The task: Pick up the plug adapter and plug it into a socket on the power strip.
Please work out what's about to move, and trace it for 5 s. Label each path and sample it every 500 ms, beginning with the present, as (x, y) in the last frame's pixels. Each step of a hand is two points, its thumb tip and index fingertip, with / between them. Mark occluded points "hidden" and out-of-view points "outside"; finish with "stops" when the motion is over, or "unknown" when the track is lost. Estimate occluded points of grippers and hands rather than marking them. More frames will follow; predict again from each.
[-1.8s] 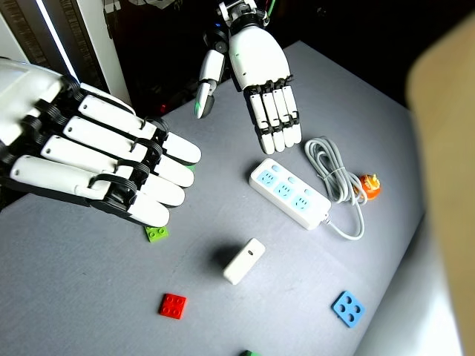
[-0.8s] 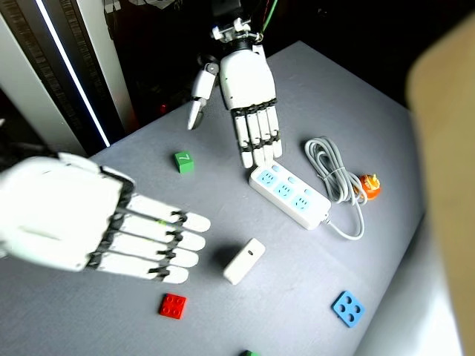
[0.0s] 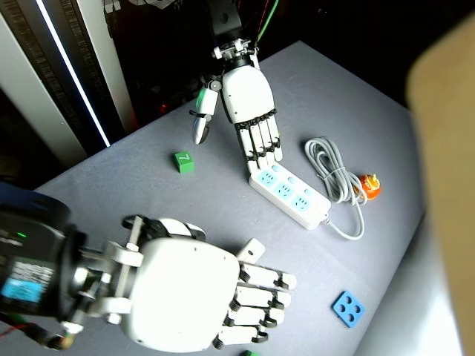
white plug adapter: (244, 261) (244, 261) (244, 261) (244, 261) (244, 261) (244, 261) (243, 260) (245, 262) (235, 257) (219, 270) (230, 278)
left robot hand: (203, 237)/(295, 283) (223, 237)/(299, 277) (229, 242)/(301, 282) (229, 242)/(296, 281) (230, 241)/(295, 277) (232, 241)/(291, 276) (237, 245)/(273, 268) (239, 247)/(260, 262) (223, 240)/(251, 256) (202, 248)/(234, 266) (219, 254)/(250, 271)

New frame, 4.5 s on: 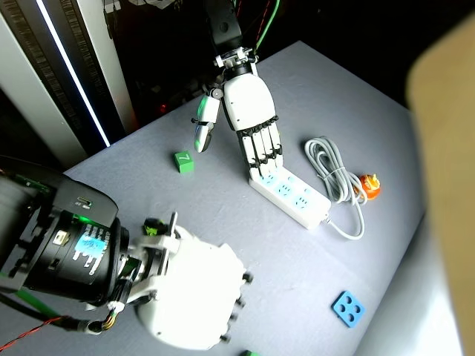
white plug adapter: (219, 270) (230, 278) (260, 250) (294, 213) (306, 199) stops
left robot hand: (202, 248)/(234, 266) (219, 254)/(250, 271) (254, 227)/(281, 242) (288, 195)/(312, 207) (300, 183)/(324, 195) stops

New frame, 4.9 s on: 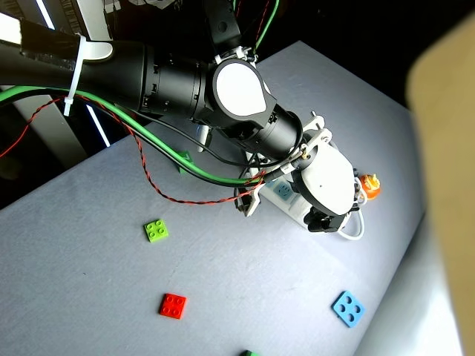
left robot hand: (301, 183)/(325, 194) (301, 185)/(324, 196) (298, 185)/(321, 197) (297, 185)/(320, 197) (300, 183)/(323, 195) (301, 183)/(324, 196) (299, 185)/(322, 198) (297, 185)/(324, 198) (295, 184)/(331, 200) (295, 181)/(348, 199) (291, 175)/(359, 195)

